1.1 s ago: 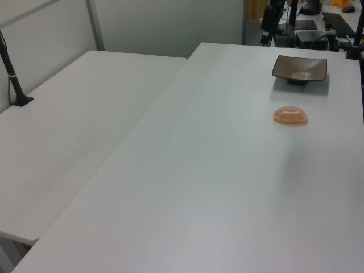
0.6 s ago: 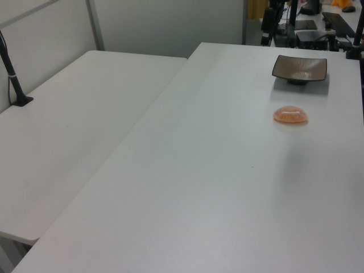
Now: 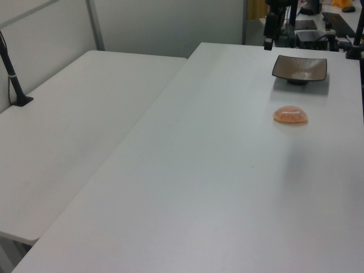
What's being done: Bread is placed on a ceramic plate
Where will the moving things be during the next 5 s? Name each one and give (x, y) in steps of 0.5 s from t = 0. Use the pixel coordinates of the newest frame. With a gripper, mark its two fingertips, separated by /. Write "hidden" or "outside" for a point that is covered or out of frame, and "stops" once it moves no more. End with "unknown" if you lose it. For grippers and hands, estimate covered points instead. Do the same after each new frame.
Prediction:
bread roll: (291, 115) (291, 115) (291, 115) (291, 115) (291, 115) (291, 115) (291, 114) (290, 104) (289, 75) (293, 53) (304, 42)
gripper: (275, 41)/(268, 50) (280, 52)/(275, 62) (294, 70)/(291, 81) (304, 88)/(302, 100) (297, 101)/(296, 116) (292, 110)/(290, 125) (291, 115)/(290, 123) (291, 110)/(290, 114) (287, 79)/(286, 82) (291, 61)/(291, 62) (306, 49)/(306, 51)

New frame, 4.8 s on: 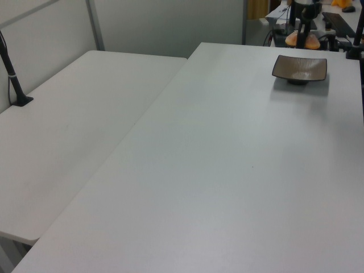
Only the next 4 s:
bread roll: (303, 40) (307, 46) (302, 60) (299, 67) stops
gripper: (302, 50)/(302, 52) (306, 55)/(306, 56) (301, 67)/(301, 69) (299, 70)/(298, 76) (300, 65)/(298, 76) (301, 48)/(299, 59) (307, 21)/(302, 31) (297, 12)/(287, 18) (283, 32)/(273, 39)

